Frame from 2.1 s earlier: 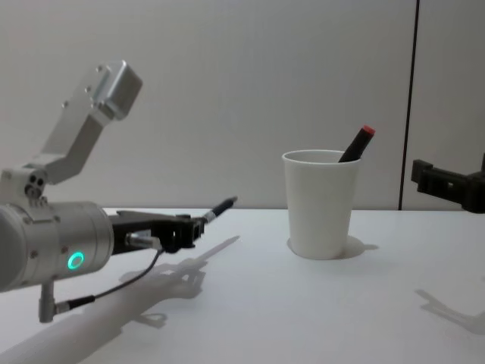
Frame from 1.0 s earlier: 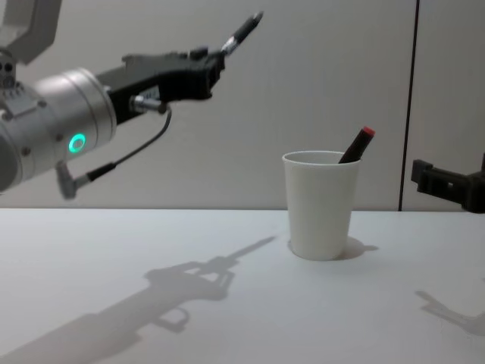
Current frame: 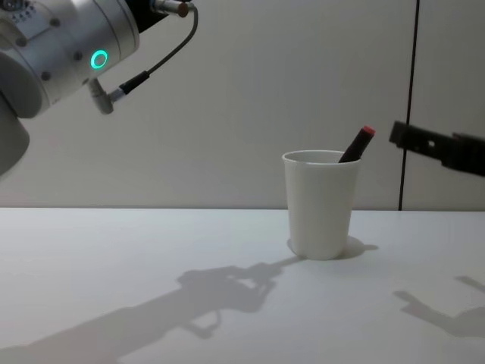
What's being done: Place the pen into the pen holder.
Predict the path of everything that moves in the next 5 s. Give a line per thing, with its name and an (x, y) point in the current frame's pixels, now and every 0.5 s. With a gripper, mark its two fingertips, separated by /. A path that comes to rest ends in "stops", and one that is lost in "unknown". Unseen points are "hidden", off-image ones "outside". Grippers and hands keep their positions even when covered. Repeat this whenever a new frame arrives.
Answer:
right gripper: (395, 133)/(459, 143) (378, 81)/(430, 114) (356, 45)/(402, 94) (326, 4)/(368, 58) (328, 2)/(362, 23) (329, 0)/(358, 2) outside outside outside outside outside

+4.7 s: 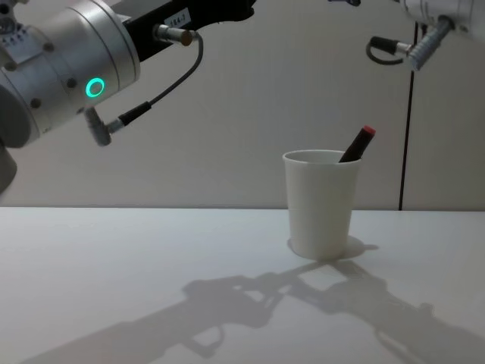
black ballpoint pen: hidden hidden hidden hidden hidden hidden (259, 0) (259, 0) (259, 0) hidden (378, 0)
left gripper: (240, 0)/(257, 0) (244, 0)/(261, 0) (245, 0)/(261, 0) (245, 0)/(261, 0) (245, 0)/(262, 0) (245, 0)/(262, 0) (246, 0)/(263, 0) (240, 0)/(267, 0) (221, 0)/(288, 0) (206, 0)/(298, 0) (200, 0)/(292, 0)

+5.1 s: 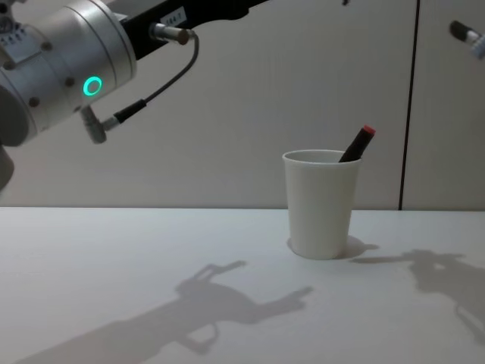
black ballpoint pen: (378, 0) (374, 0) (324, 30) (316, 34) (325, 41) (333, 51) (337, 62) (333, 77) (329, 111) (337, 190) (337, 190)
right gripper: outside outside (333, 0)/(346, 0) (315, 1)/(330, 2) (320, 10)/(335, 12) (326, 25)/(342, 26) (328, 40)/(345, 40) (325, 59)/(342, 60) (316, 78)/(338, 79) (299, 81)/(347, 82) (296, 64)/(365, 67)

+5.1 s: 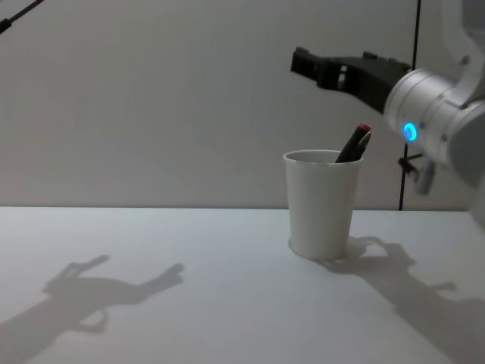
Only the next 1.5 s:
right gripper: (296, 60)/(368, 63) (329, 54)/(400, 58) (361, 47)/(431, 53) (390, 97)/(460, 96)

